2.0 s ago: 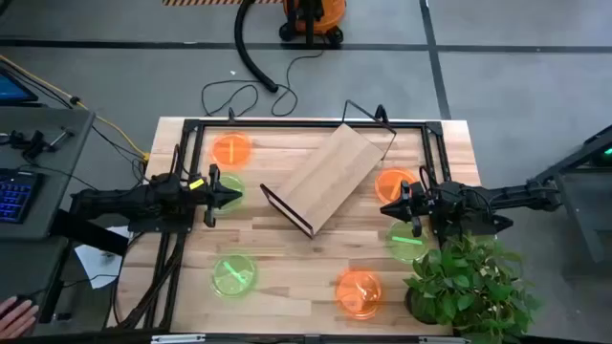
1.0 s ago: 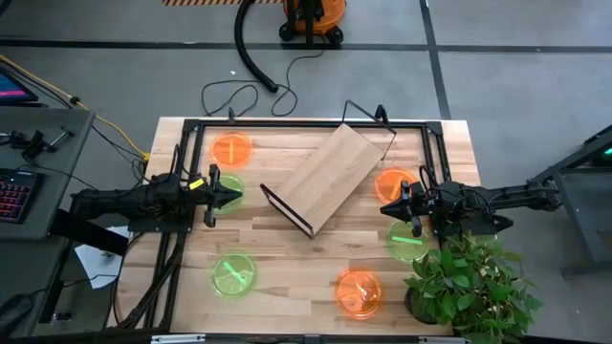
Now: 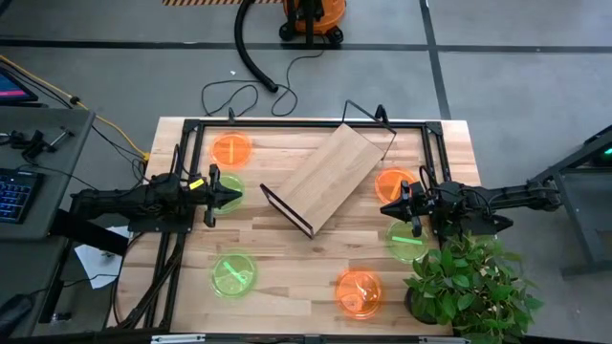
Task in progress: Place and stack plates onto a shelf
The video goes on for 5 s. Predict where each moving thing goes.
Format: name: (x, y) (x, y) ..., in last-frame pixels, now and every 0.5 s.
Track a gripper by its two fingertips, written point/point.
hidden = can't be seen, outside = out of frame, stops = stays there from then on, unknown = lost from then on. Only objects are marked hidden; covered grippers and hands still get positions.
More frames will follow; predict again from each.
robot's right gripper: (381, 211)/(380, 210) (381, 211)/(380, 210) (381, 211)/(380, 210) (381, 211)/(380, 210) (381, 211)/(380, 210) (381, 211)/(380, 210) (381, 211)/(380, 210) (381, 211)/(380, 210) (381, 201)/(381, 200) (379, 179)/(379, 179) (397, 199)/(407, 201)

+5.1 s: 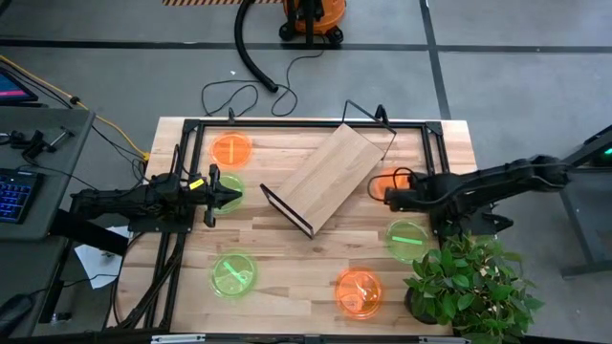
orange plastic plate: (396, 187) (396, 187) (396, 187) (395, 186) (394, 186) (388, 192) (382, 198) (376, 204) stops

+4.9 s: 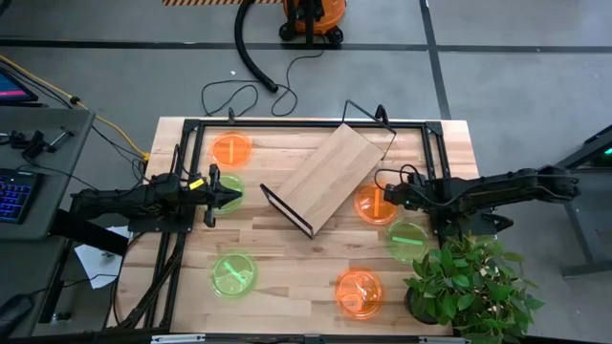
orange plastic plate: (376, 204) (374, 207) (369, 210) (369, 210) (370, 210) (373, 207) (372, 212) (369, 222) (366, 231) (355, 211) (350, 151)
robot's right gripper: (391, 200)/(399, 202) (396, 209)/(396, 209) (396, 213)/(396, 213) (389, 197)/(395, 198) (381, 198)/(388, 197) (383, 193)/(390, 192) (386, 196)/(393, 194) (386, 205)/(386, 205) (386, 222)/(386, 222) (364, 203)/(364, 203) (373, 158)/(373, 158)

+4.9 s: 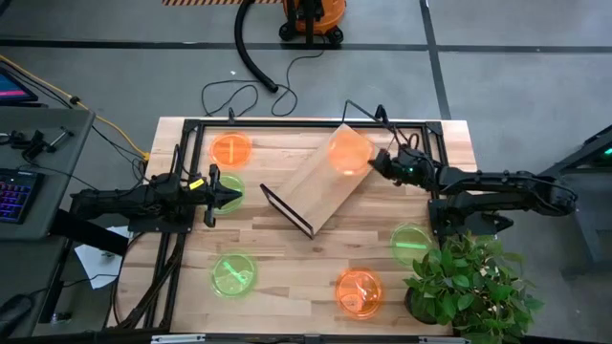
robot's left gripper: (242, 194)/(242, 194) (242, 194)/(242, 194) (242, 194)/(242, 194) (242, 194)/(242, 194) (242, 194)/(242, 194) (242, 194)/(242, 194) (242, 194)/(242, 194) (242, 194)/(242, 194) (236, 186)/(236, 186) (221, 146)/(220, 146) (240, 150)/(247, 153)

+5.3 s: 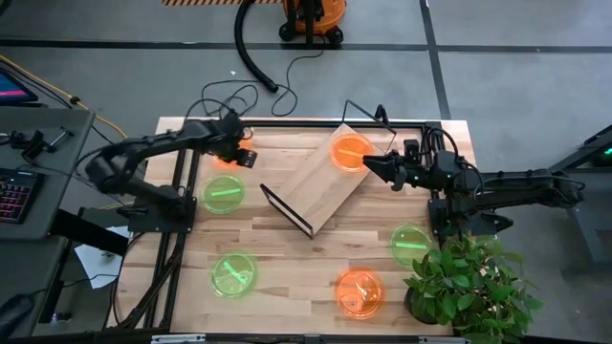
orange plastic plate: (230, 150) (230, 150) (230, 150) (228, 152) (232, 143) (259, 126) (306, 129) (349, 150) stops
robot's left gripper: (239, 160)/(246, 163) (239, 159)/(246, 162) (237, 163)/(245, 166) (241, 163)/(243, 164) (248, 148)/(248, 148) (265, 131)/(265, 131) (308, 146)/(308, 146) (342, 167)/(342, 167) (345, 174)/(345, 174) (345, 164)/(345, 166) (345, 159)/(346, 167)
robot's right gripper: (364, 161)/(363, 158) (363, 162)/(363, 159) (363, 163)/(363, 160) (362, 163)/(363, 161) (362, 164)/(362, 161) (362, 164)/(362, 161) (368, 152)/(368, 149) (388, 135)/(385, 130) (385, 136)/(383, 132) stops

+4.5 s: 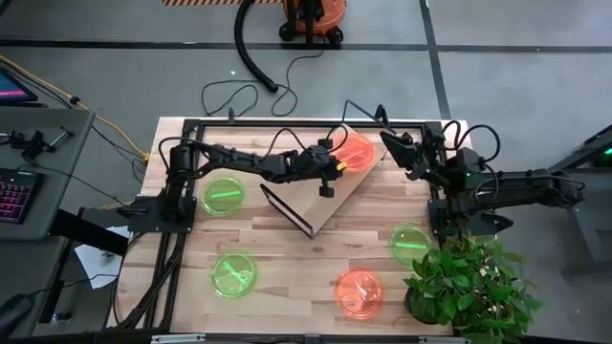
robot's left gripper: (345, 164)/(345, 166) (345, 159)/(346, 167) (337, 141)/(340, 151) (278, 116)/(278, 117) (252, 122)/(252, 122) stops
robot's right gripper: (382, 138)/(381, 134) (382, 138)/(381, 134) (368, 151)/(367, 148) (352, 180)/(353, 180) (350, 186)/(350, 186) (351, 182)/(351, 182) (356, 179)/(356, 179) (359, 176)/(359, 176) (359, 171)/(359, 171) (356, 167)/(356, 167) (362, 161)/(362, 161)

